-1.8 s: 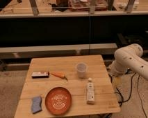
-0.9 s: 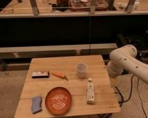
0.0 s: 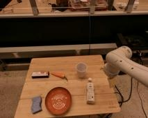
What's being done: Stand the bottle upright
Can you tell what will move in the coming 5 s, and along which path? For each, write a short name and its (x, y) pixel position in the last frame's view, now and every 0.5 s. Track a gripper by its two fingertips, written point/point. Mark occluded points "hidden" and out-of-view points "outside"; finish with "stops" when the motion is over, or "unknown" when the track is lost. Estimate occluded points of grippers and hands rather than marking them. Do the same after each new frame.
robot's right gripper: (110, 85)/(101, 69) (110, 85)/(99, 70) (109, 84)/(97, 71) (108, 84)/(95, 72) (107, 85)/(93, 73) (105, 85)/(92, 74) (104, 85)/(90, 75) (102, 85)/(89, 76) (101, 86)/(88, 76) (100, 86)/(87, 77) (100, 86)/(87, 77)

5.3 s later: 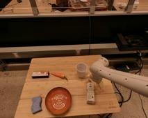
white plastic bottle: (91, 92) (91, 92) (91, 92) (91, 92) (91, 92) (91, 92) (91, 91) (91, 90) (90, 88) (90, 87) (90, 85)
robot's right gripper: (100, 87)/(87, 77) (98, 86)/(85, 78) (98, 86)/(83, 81) (97, 86)/(82, 82) (97, 86)/(81, 84) (97, 87)/(82, 85) (92, 87)/(86, 86) (90, 87)/(88, 86) (90, 85)/(88, 85) (90, 84)/(88, 84) (90, 83)/(88, 83)

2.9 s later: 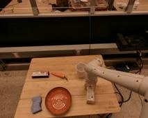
white plastic bottle: (91, 92) (91, 90) (91, 89) (90, 87) (90, 86) (90, 84) (90, 83) (90, 81) (90, 80) (90, 78) (90, 77)
robot's right gripper: (93, 87)/(85, 86) (90, 86)/(89, 86) (90, 85)/(88, 85) (90, 84)/(88, 84) (90, 83)/(88, 83) (90, 81)/(89, 81) (90, 79)/(88, 79) (89, 77)/(88, 77) (88, 76)/(87, 75) (88, 74)/(87, 74) (88, 73)/(87, 73)

